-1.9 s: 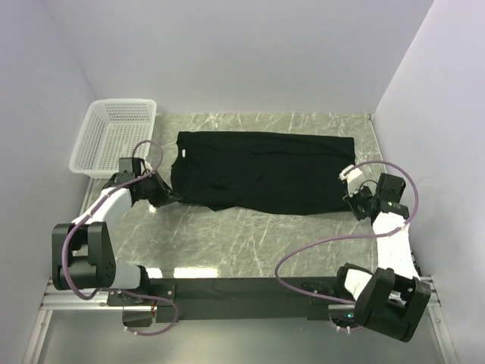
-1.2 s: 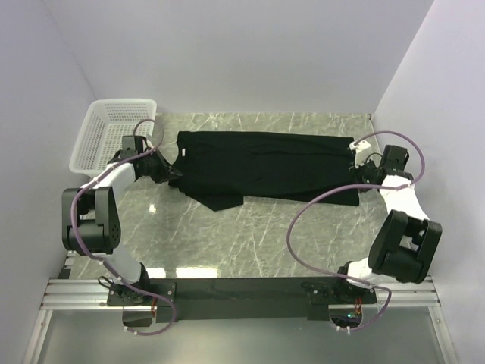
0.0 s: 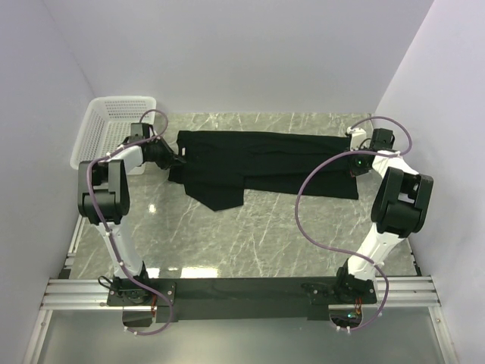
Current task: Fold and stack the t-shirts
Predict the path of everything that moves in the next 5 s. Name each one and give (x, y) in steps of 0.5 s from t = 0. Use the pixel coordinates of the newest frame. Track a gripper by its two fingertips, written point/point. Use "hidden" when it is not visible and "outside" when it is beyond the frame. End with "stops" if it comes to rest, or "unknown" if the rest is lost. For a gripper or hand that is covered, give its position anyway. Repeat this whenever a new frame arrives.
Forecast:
robot's left gripper: (184, 162)/(184, 162) (185, 160)/(185, 160) (186, 157)/(187, 155) (177, 147)/(184, 140) (184, 203)/(193, 195) (198, 198)/(202, 194) (200, 188)/(200, 188) (211, 150)/(211, 150) (211, 137)/(211, 137) (213, 137)/(216, 132) (201, 128)/(205, 121)
robot's right gripper: (346, 171)/(346, 171) (347, 172)/(347, 172) (348, 172)/(348, 172) (343, 159)/(353, 156) (329, 181)/(337, 177) stops

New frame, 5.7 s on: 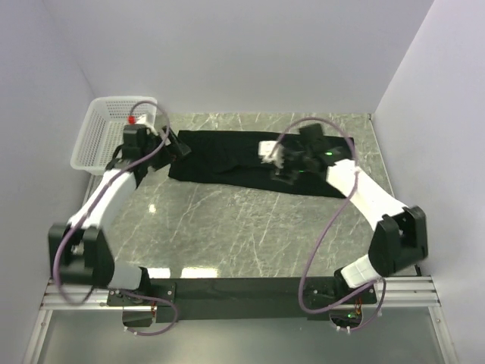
robot's left gripper: (171, 159)/(189, 149) (142, 182)/(161, 169) (142, 187)/(161, 173) (142, 188)/(161, 174) (142, 188)/(161, 174) (144, 189)/(163, 174) (147, 190)/(165, 176) (152, 192)/(169, 178) (162, 176)/(179, 169) (177, 155)/(194, 156) (179, 164)/(191, 165)
robot's right gripper: (271, 178)/(273, 164) (227, 178)/(225, 165) (225, 172)/(223, 160) (224, 173)/(223, 165) (222, 165)/(222, 165) (239, 138)/(239, 138) (250, 137)/(250, 137) (253, 141)/(265, 138) (280, 149)/(290, 141) (311, 171)/(322, 164) (320, 178)/(331, 173)

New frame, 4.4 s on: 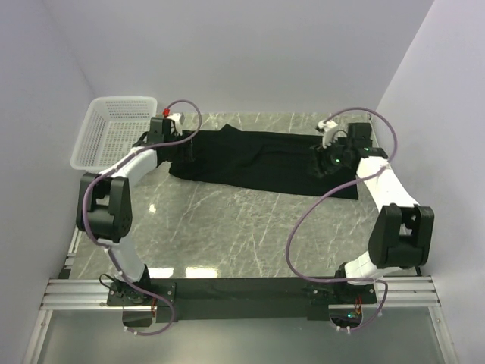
black t-shirt: (264, 161) (264, 161) (264, 161) (264, 161) (264, 161) (264, 161) (265, 161) (266, 162) (267, 165) (268, 169) (268, 172)
robot's left gripper: (177, 157)/(194, 157) (178, 163)/(192, 164) (184, 164)/(184, 164) (182, 164)/(182, 164) (182, 163)/(182, 163) (183, 163)/(183, 163) (182, 163)/(182, 163) (180, 162)/(180, 162) (177, 169)/(177, 169) (171, 181)/(171, 181) (171, 190)/(171, 190)
robot's right gripper: (307, 170)/(318, 163) (319, 178)/(330, 172) (324, 178)/(336, 173) (344, 185)/(357, 186) (352, 176)/(362, 178) (350, 185)/(357, 187) (354, 186)/(354, 186) (357, 183)/(357, 183) (359, 191)/(359, 191) (362, 191)/(362, 191) (364, 192)/(364, 192)

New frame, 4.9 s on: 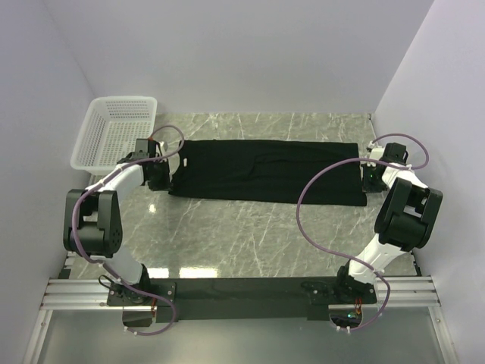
robot's left gripper: (171, 189)/(171, 189) (171, 195)/(171, 195) (165, 197)/(171, 195) (158, 171)/(173, 168) (175, 152)/(184, 148) (180, 150)/(185, 147) (183, 149)/(185, 147) (186, 147)/(186, 147) (188, 143)/(188, 143) (189, 142)/(189, 142) (187, 134)/(187, 134)
robot's right gripper: (364, 191)/(364, 191) (365, 191)/(365, 191) (365, 193)/(373, 193) (355, 180)/(366, 178) (341, 152)/(350, 152) (340, 150)/(347, 152) (342, 147)/(349, 149) (348, 153)/(355, 155) (352, 151)/(359, 153) (354, 151)/(355, 151) (357, 151)/(357, 151)

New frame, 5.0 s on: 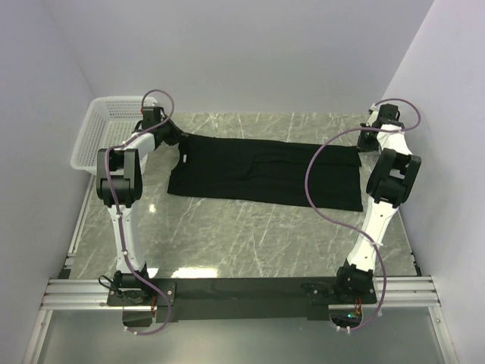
robot's left gripper: (187, 135)/(187, 135) (189, 129)/(189, 129) (186, 129)/(186, 129) (187, 126)/(192, 119) (168, 99)/(187, 91) (168, 154)/(187, 150) (174, 170)/(189, 168) (175, 174)/(185, 174) (177, 176)/(179, 176) stops
robot's right gripper: (357, 151)/(357, 151) (358, 153)/(358, 153) (358, 153)/(358, 153) (357, 153)/(363, 154) (355, 147)/(370, 146) (341, 170)/(354, 165) (342, 193)/(354, 190) (346, 193)/(359, 192) (348, 196)/(361, 196) (352, 202)/(362, 203) (354, 206)/(354, 206)

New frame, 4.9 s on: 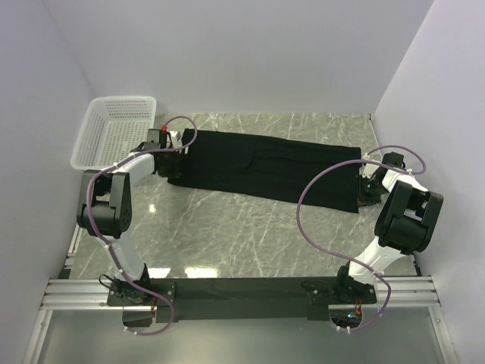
robot's left gripper: (179, 175)/(179, 175) (170, 173)/(178, 172) (178, 176)/(179, 176) (174, 175)/(174, 175) (172, 177)/(172, 177) (172, 180)/(172, 180) (163, 175)/(176, 175) (150, 153)/(172, 147) (161, 195)/(175, 181) (165, 199)/(176, 183) (173, 190)/(180, 177)
robot's right gripper: (354, 205)/(354, 205) (355, 206)/(355, 206) (355, 206)/(355, 206) (355, 206)/(355, 206) (356, 206)/(356, 206) (357, 206)/(357, 206) (354, 199)/(369, 201) (345, 183)/(357, 178) (302, 145)/(310, 134) (291, 132)/(300, 123) (314, 143)/(324, 138)

